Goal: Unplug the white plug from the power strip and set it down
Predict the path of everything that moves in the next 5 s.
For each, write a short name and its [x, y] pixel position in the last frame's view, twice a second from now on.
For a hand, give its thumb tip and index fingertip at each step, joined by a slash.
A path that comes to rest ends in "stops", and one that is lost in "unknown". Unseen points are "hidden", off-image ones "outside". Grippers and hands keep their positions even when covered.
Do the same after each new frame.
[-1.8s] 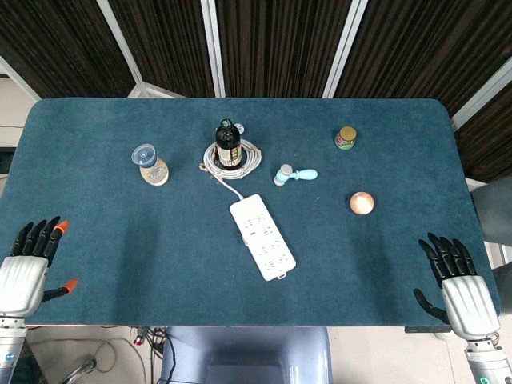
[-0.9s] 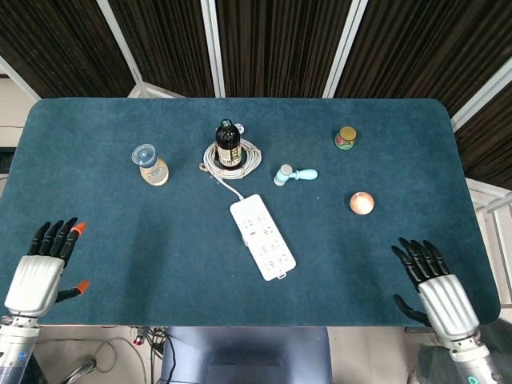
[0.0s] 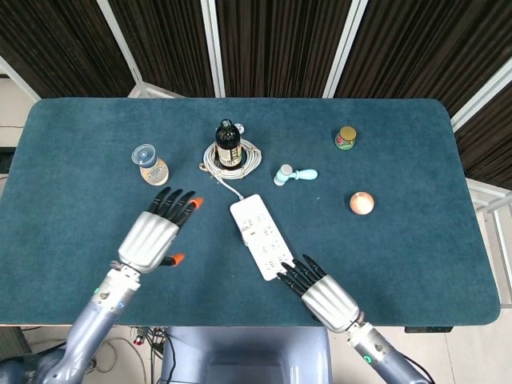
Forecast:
left robot hand: [183, 255]/[202, 199] [212, 258]/[235, 207] [230, 260]/[256, 212] [235, 263]/[262, 215] [240, 264]/[266, 221] [244, 263]/[269, 225] [249, 258]/[270, 226] [249, 255]/[268, 223] [248, 253]/[265, 223] stops
right robot hand: [303, 302]/[278, 274] [288, 294]/[263, 268] [284, 290]/[259, 264] [283, 290]/[259, 263] [285, 291]/[261, 264] [288, 291]/[264, 264] [291, 291]/[268, 263] [292, 290]/[270, 262] stops

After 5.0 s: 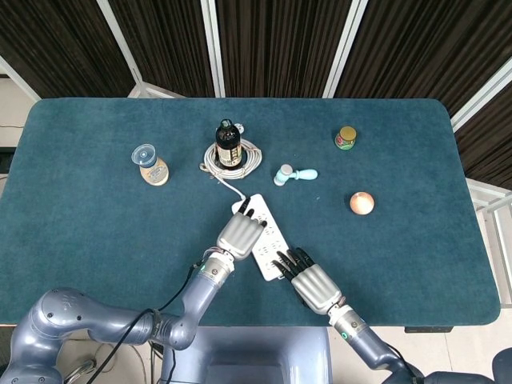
left robot hand: [248, 251]/[266, 223] [252, 250]/[269, 222] [254, 252]/[271, 224] [256, 252]/[273, 224] [259, 253]/[275, 225] [257, 254]/[271, 227] [255, 253]/[268, 228] [258, 253]/[272, 228] [262, 247]/[276, 225] [259, 235]/[271, 214] [225, 229]/[235, 208]
right robot hand: [295, 290]/[273, 262] [295, 290]/[273, 261] [293, 291]/[271, 263] [292, 292]/[269, 264] [290, 294]/[268, 266] [289, 298]/[266, 270] [287, 300]/[263, 272] [286, 300]/[263, 273] [286, 301]/[263, 274] [286, 296]/[263, 268] [302, 264]/[283, 232]

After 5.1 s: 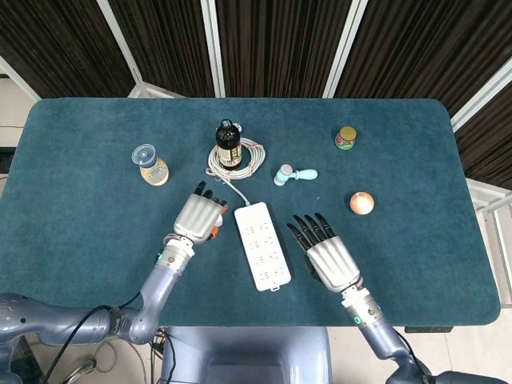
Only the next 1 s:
white plug: [213, 221] [191, 226] [192, 226]
left robot hand: [217, 228]/[226, 207] [194, 230]/[208, 185] [155, 247]/[161, 194]
right robot hand: [306, 257]/[288, 224] [324, 247]/[308, 213] [375, 258]/[376, 210]

